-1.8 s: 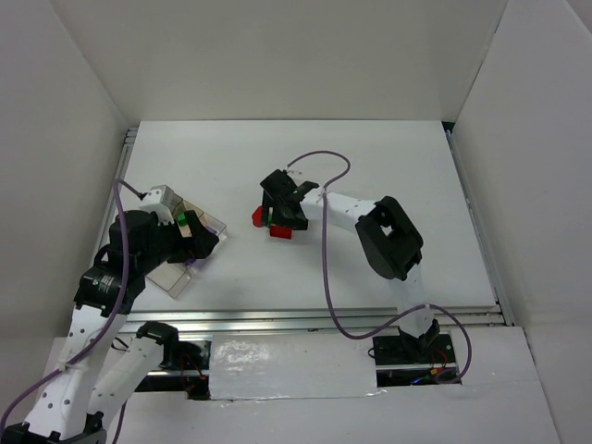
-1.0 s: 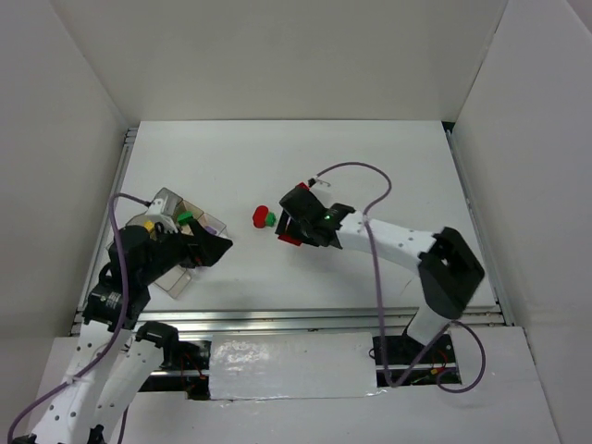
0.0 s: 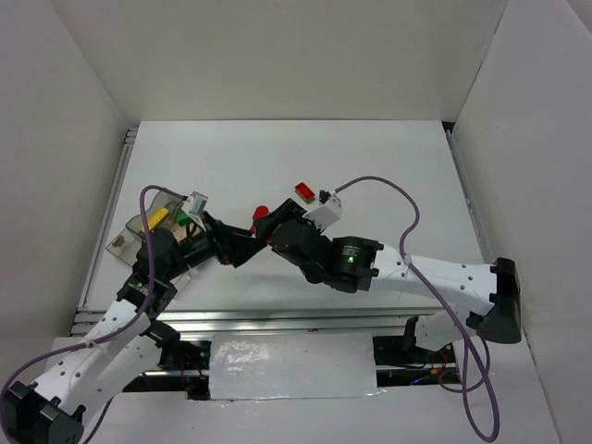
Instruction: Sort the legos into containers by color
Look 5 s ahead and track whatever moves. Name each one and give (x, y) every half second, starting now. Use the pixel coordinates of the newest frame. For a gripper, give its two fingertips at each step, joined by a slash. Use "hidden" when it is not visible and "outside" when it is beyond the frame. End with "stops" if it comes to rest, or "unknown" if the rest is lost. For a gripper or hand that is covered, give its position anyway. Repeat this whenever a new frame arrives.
red rectangular lego brick: (262, 237) (246, 235) (246, 239) (243, 251) (240, 272) (239, 279) (233, 269) hidden hidden (160, 266) (159, 265)
yellow curved lego brick: hidden hidden (250, 233) (249, 244) (247, 265) (248, 270) (269, 251) (270, 243) (267, 242) (262, 246) (256, 254)
robot's left gripper: (251, 232)/(265, 241) (251, 232)/(261, 240) (250, 233)/(256, 238) (244, 239)/(251, 245) (243, 271)/(245, 283) (245, 275)/(246, 288) (237, 267)/(242, 278) (166, 255)/(178, 246) (143, 271)/(151, 260) (143, 273)/(159, 250) (164, 233)/(186, 214)
robot's right gripper: (258, 220)/(279, 234) (244, 223)/(266, 234) (240, 225)/(265, 235) (278, 220)/(300, 214) (252, 287)/(252, 261) (245, 285)/(244, 273) (267, 263)/(267, 251) (268, 246)/(273, 237) (265, 251)/(269, 243) (261, 255)/(265, 247) (253, 260)/(256, 254)

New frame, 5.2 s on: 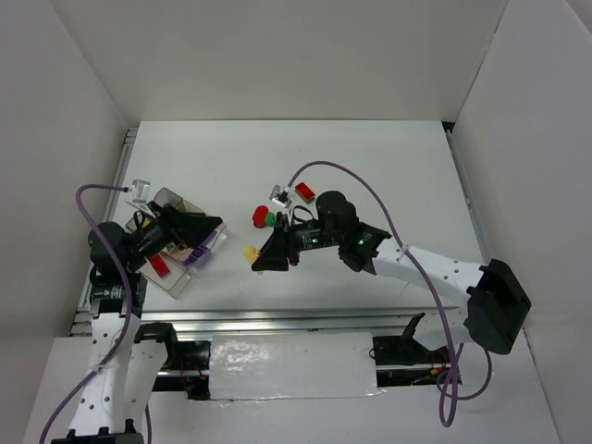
yellow curved lego brick: (253, 257) (237, 253) (228, 254) (235, 244) (237, 242) (228, 250) (222, 250) (215, 242) (171, 204) (157, 206) (160, 213)
robot's left gripper: (204, 215)/(219, 218) (216, 228)/(226, 255) (217, 230)/(224, 253) (216, 232)/(225, 258) (217, 233)/(223, 263) (216, 230)/(223, 254) (219, 234)/(221, 251) (215, 222)/(219, 232) (153, 204)/(163, 196) (142, 205)/(150, 196) (132, 218)/(149, 195)
robot's right gripper: (252, 266)/(254, 259) (236, 262)/(236, 254) (224, 264)/(223, 255) (235, 255)/(236, 245) (232, 255)/(233, 246) (223, 260)/(223, 251) (219, 261)/(218, 251) (218, 267)/(218, 240) (268, 247)/(282, 235) (275, 246)/(290, 231) (276, 251)/(291, 234)

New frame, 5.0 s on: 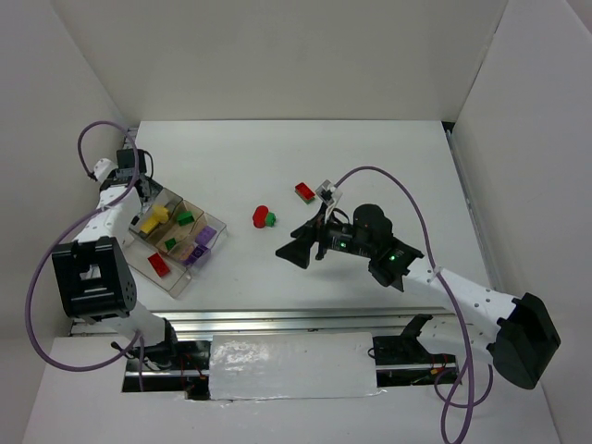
red oval lego brick: (260, 216) (260, 216) (260, 216) (263, 217) (271, 226) (279, 244) (286, 250) (299, 255) (294, 257) (287, 255) (284, 255)
small green lego brick: (270, 219) (270, 219) (270, 219) (270, 219) hidden hidden hidden (313, 249) (307, 249) (300, 248) (297, 249)
robot's left gripper: (133, 217)/(149, 195) (164, 201)/(190, 181) (182, 227)/(213, 226) (189, 234)/(218, 236) (189, 234)/(218, 236) (232, 251)/(247, 258) (247, 223)/(258, 242) (277, 233)/(277, 253) (285, 238)/(284, 255) (286, 240)/(286, 249) (287, 243)/(286, 250)
robot's right gripper: (276, 250)/(291, 234) (262, 203)/(290, 205) (256, 215)/(284, 219) (252, 213)/(277, 217) (263, 224)/(274, 225) (268, 252)/(275, 249) (283, 260)/(287, 257) (294, 262)/(297, 256) (286, 265)/(288, 258) (281, 264)/(283, 257) (278, 262)/(280, 254)

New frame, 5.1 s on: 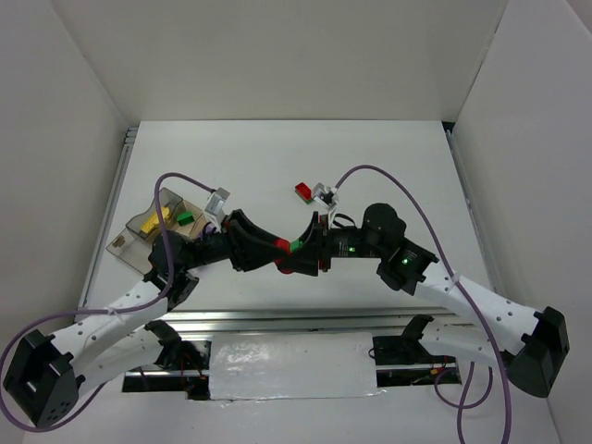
red oval lego brick: (284, 255) (279, 259) (277, 258) (230, 253) (183, 252) hidden (159, 261) stops
small green lego brick: (296, 249) (293, 254) (298, 252) (313, 236) (320, 227) (301, 227) hidden hidden hidden (181, 236) hidden
robot's left gripper: (286, 243)/(286, 251) (282, 247)/(281, 256) (282, 249)/(281, 259) (221, 212)/(230, 210) (154, 264)/(163, 253) (142, 274)/(161, 250) (117, 242)/(143, 216) (120, 237)/(154, 221) (118, 238)/(152, 222) (107, 247)/(140, 226) (138, 230)/(171, 218)
robot's right gripper: (278, 263)/(280, 255) (292, 268)/(295, 246) (288, 261)/(289, 253) (322, 232)/(327, 224) (314, 231)/(320, 227) (308, 236)/(313, 231) (227, 212)/(237, 211) (173, 223)/(183, 224) (162, 219)/(177, 220) (174, 222)/(201, 222) (252, 173)/(280, 176)

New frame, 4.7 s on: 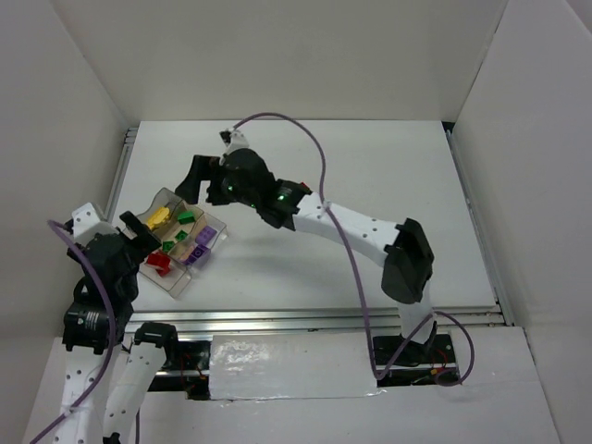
red curved lego brick: (304, 191) (304, 191) (304, 191) (304, 191) (299, 199) (265, 209) (250, 233) (239, 248) (245, 244) (242, 203) (189, 238)
flat green lego plate: hidden (305, 195) (305, 195) (304, 196) (298, 204) (257, 211) (241, 236) (230, 252) (226, 256) (199, 231) (132, 233)
robot's left gripper: (111, 246)/(144, 225) (156, 227)/(188, 219) (168, 223)/(199, 224) (173, 224)/(204, 227) (181, 223)/(210, 228) (227, 236)/(240, 253) (231, 240)/(237, 266) (230, 238)/(235, 262) (231, 244)/(234, 255) (199, 218)/(210, 221) (111, 236)/(126, 228)
robot's right gripper: (179, 190)/(209, 190) (293, 178)/(321, 181) (296, 193)/(319, 188) (299, 193)/(308, 190) (297, 207)/(306, 206) (264, 205)/(268, 205) (253, 224)/(251, 220) (235, 250)/(234, 244) (244, 248)/(243, 242) (241, 201)/(246, 200) (183, 232)/(192, 232)

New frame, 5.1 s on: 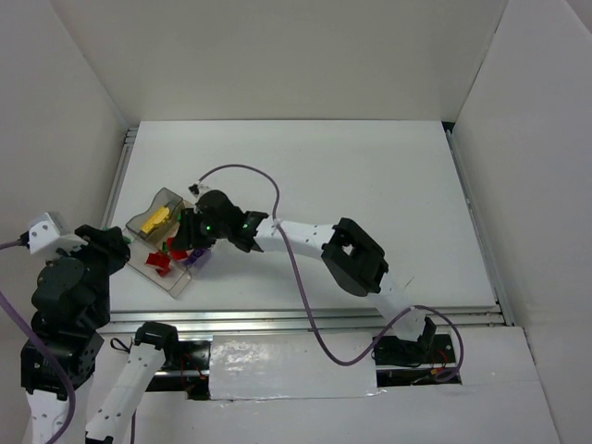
red curved lego brick: (177, 249) (170, 265) (178, 273) stops
flat green lego plate: (117, 235) (121, 236) (127, 237) (158, 226) (174, 221) (176, 226) stops
robot's left gripper: (102, 235)/(117, 226) (107, 233)/(122, 226) (113, 234)/(128, 226) (147, 215)/(160, 208) (162, 215)/(171, 206) (161, 225)/(176, 209) (146, 215)/(169, 193) (118, 231)/(155, 220) (111, 266)/(148, 253) (111, 269)/(147, 256) (106, 271)/(142, 256)
robot's right gripper: (173, 246)/(182, 245) (159, 262)/(172, 258) (163, 276)/(187, 265) (218, 246)/(242, 235) (269, 253)/(292, 242) (274, 257)/(296, 246) (280, 255)/(305, 245) (369, 225)/(398, 221) (431, 254)/(453, 250) (433, 258)/(454, 254) (427, 258)/(448, 254)

